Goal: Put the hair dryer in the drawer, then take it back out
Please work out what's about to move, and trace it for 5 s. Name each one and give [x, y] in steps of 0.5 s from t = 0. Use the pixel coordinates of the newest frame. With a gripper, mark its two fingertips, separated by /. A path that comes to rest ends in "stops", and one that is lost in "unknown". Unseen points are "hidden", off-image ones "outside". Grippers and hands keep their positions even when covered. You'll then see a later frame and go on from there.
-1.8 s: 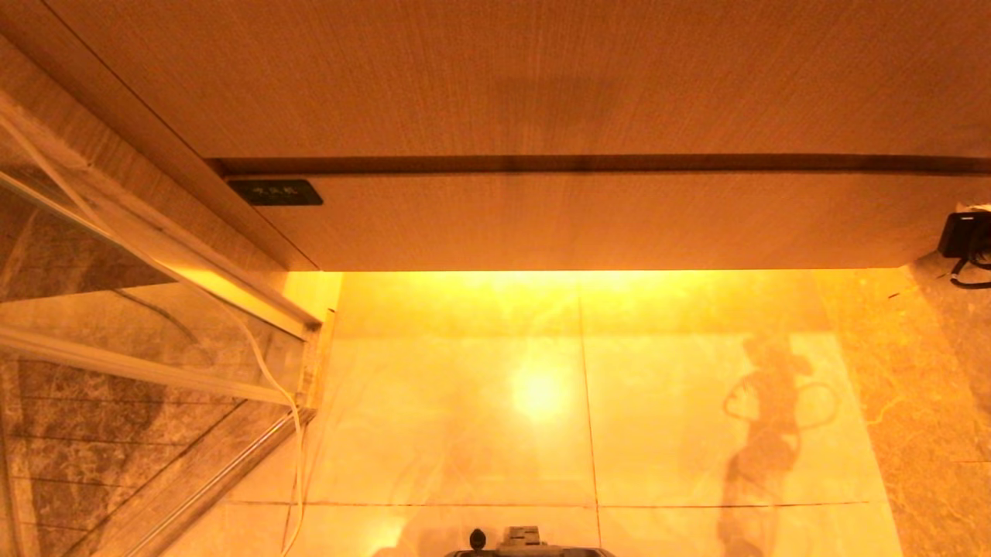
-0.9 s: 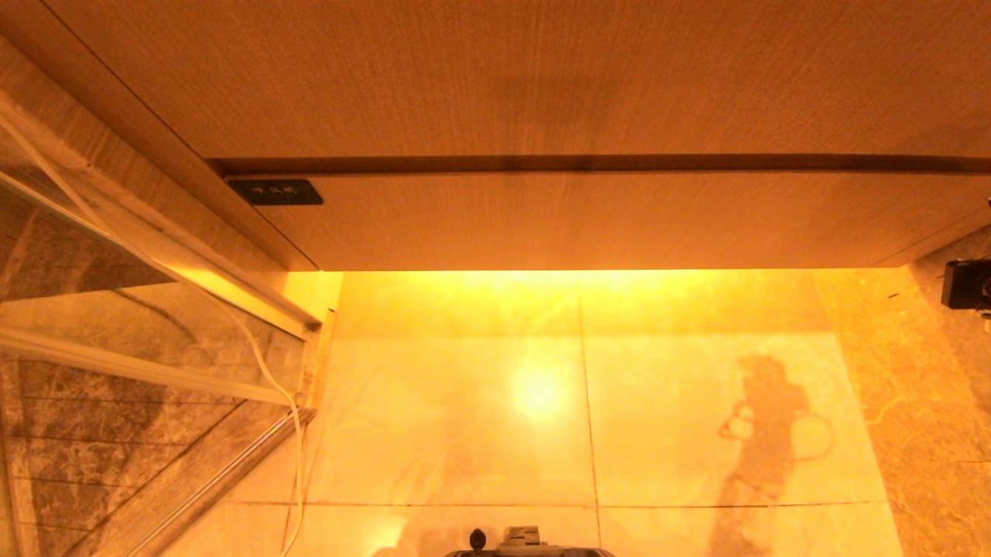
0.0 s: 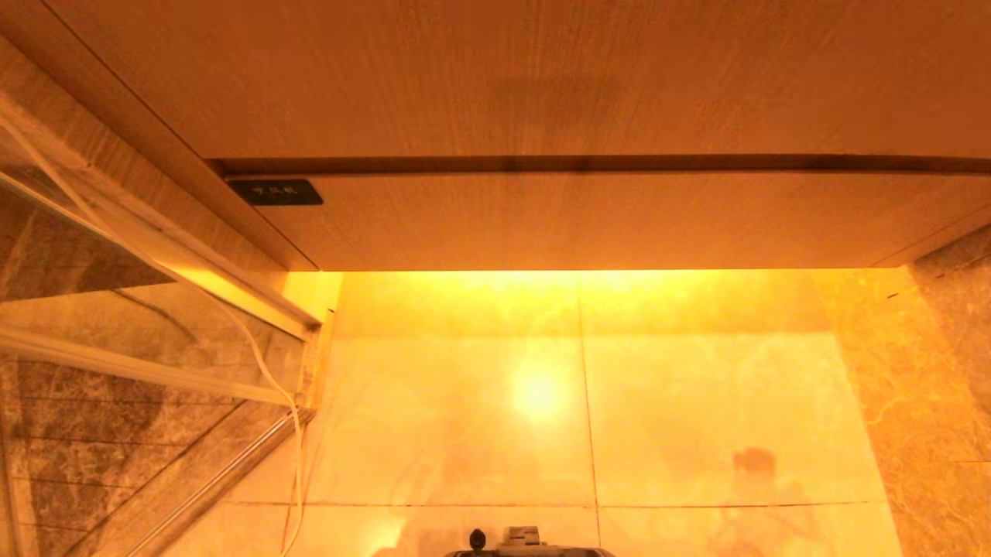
robot's right gripper: outside outside outside outside outside outside outside outside outside outside [935, 387]/[954, 364]

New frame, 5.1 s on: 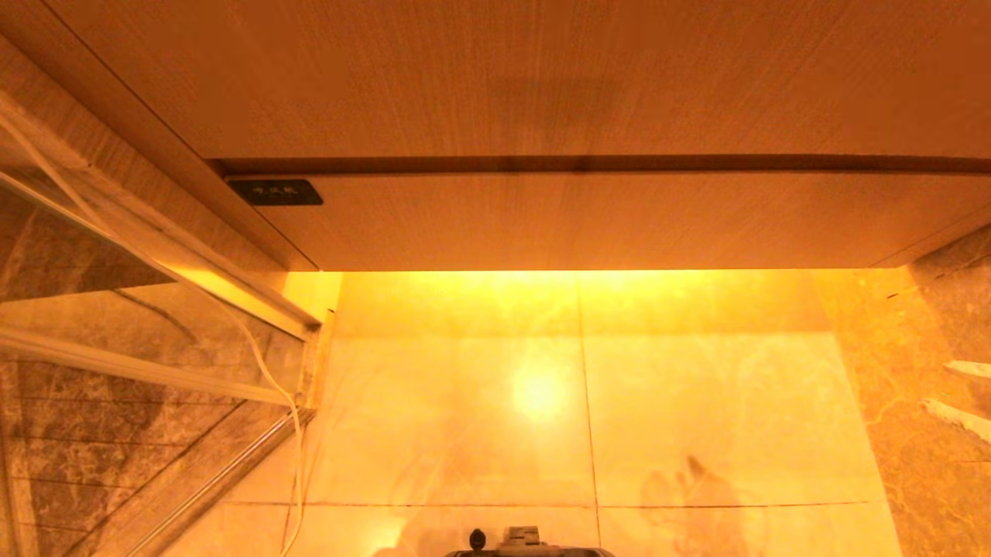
robot's right gripper: [930, 388]/[956, 356] [905, 383]/[968, 304] [900, 372]/[978, 276] [851, 367]/[918, 255] [818, 331]/[882, 218] [776, 307]/[814, 208] [767, 301]/[785, 210] [770, 278]/[787, 185] [765, 250]/[791, 155] [755, 256]/[777, 163] [747, 247]/[769, 158]

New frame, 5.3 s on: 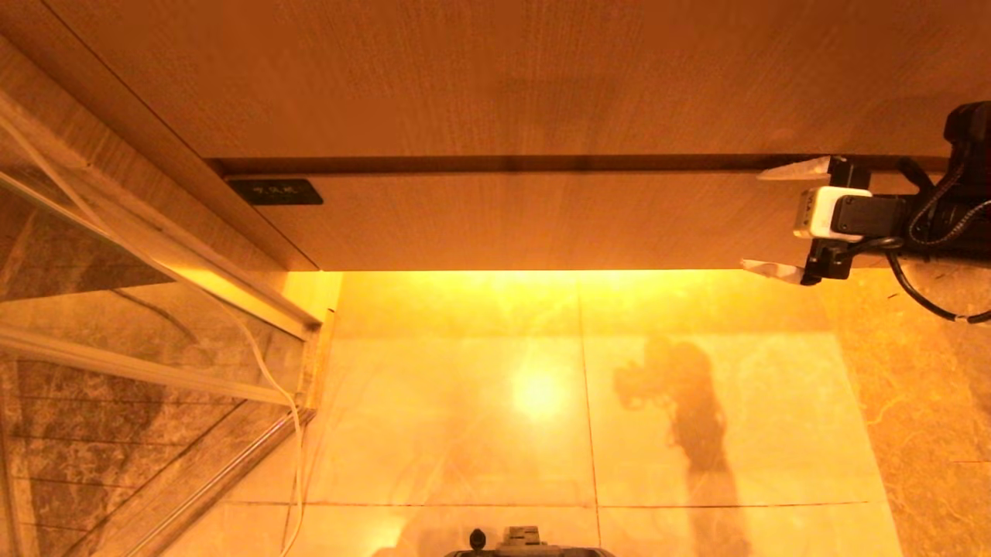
wooden drawer: [601, 217] [601, 217] [601, 217] [601, 217] [601, 217] [601, 221] [601, 239] [601, 266] [601, 289] [601, 315] [602, 351]
white hair dryer: hidden hidden hidden hidden hidden hidden hidden [808, 226] [818, 249] [831, 281] [841, 313]
robot's right gripper: [745, 248]/[766, 161] [745, 238]/[768, 150] [748, 231]/[773, 143] [742, 231]/[766, 146] [732, 225]/[756, 144] [732, 247]/[750, 167] [750, 277]/[762, 196] [779, 310]/[786, 225] [884, 375]/[888, 272] outside outside

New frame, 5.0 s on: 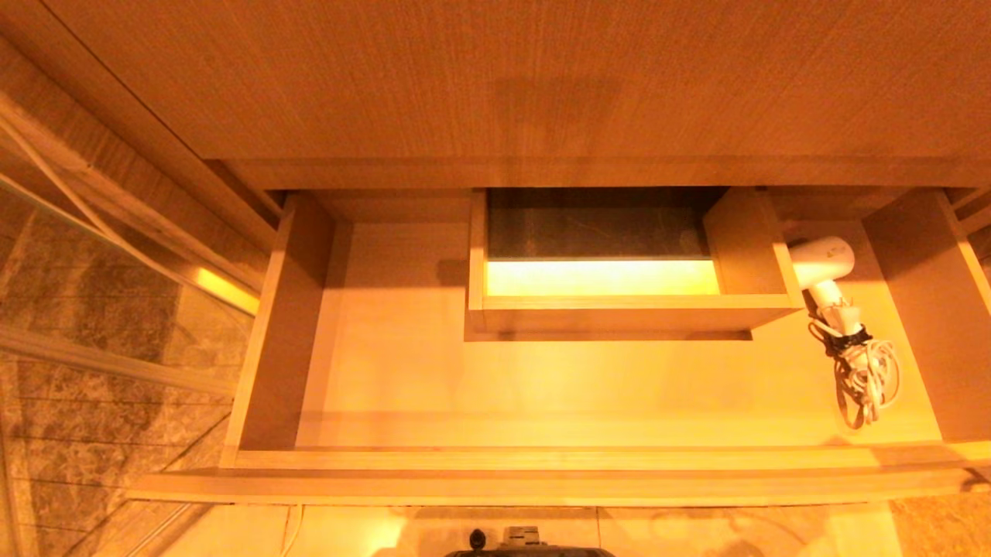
wooden drawer: [602, 351] [604, 373] stops
robot's right gripper: outside outside outside outside outside outside outside outside [960, 336]/outside [932, 339]/outside [919, 364]/outside

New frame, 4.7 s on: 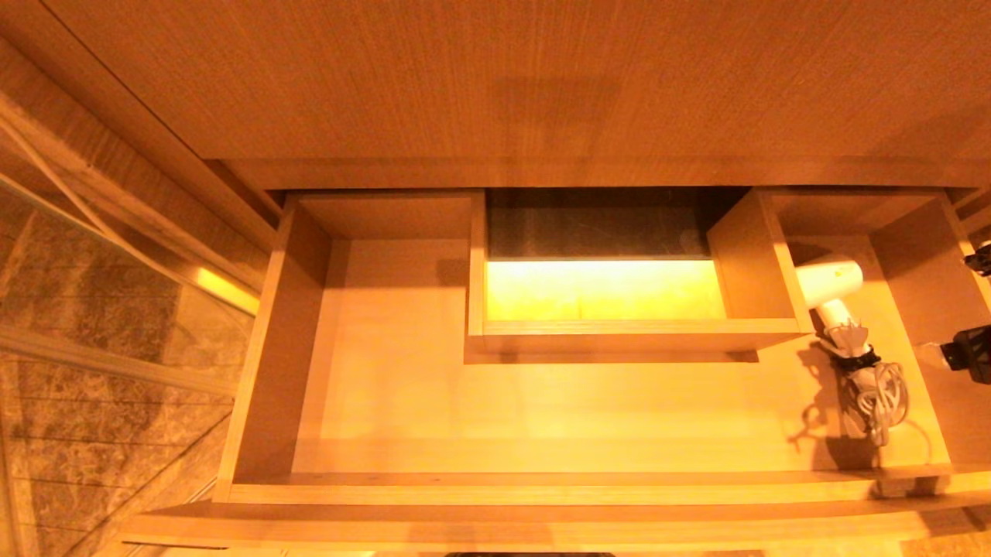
robot's right gripper: [927, 338]/outside [917, 369]/outside [906, 367]/outside [892, 355]/[989, 333] [869, 357]/[959, 325] [874, 361]/[963, 329] [896, 356]/outside [925, 368]/outside [916, 348]/outside [869, 324]/[957, 296] [823, 334]/[895, 309]

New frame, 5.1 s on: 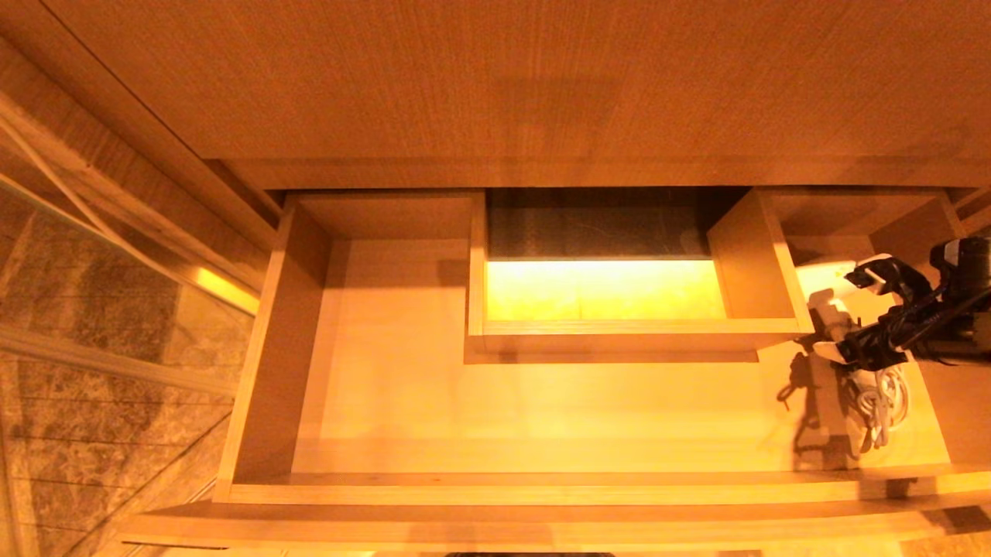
white hair dryer: [847, 331] [846, 332] [850, 333] [879, 326] [932, 302] [980, 294] hidden hidden hidden hidden hidden
robot's right gripper: [821, 336]/[892, 311] [804, 337]/[869, 314] [813, 336]/[851, 321] [849, 327]/[880, 315] [935, 317]/[977, 303] outside outside outside stops

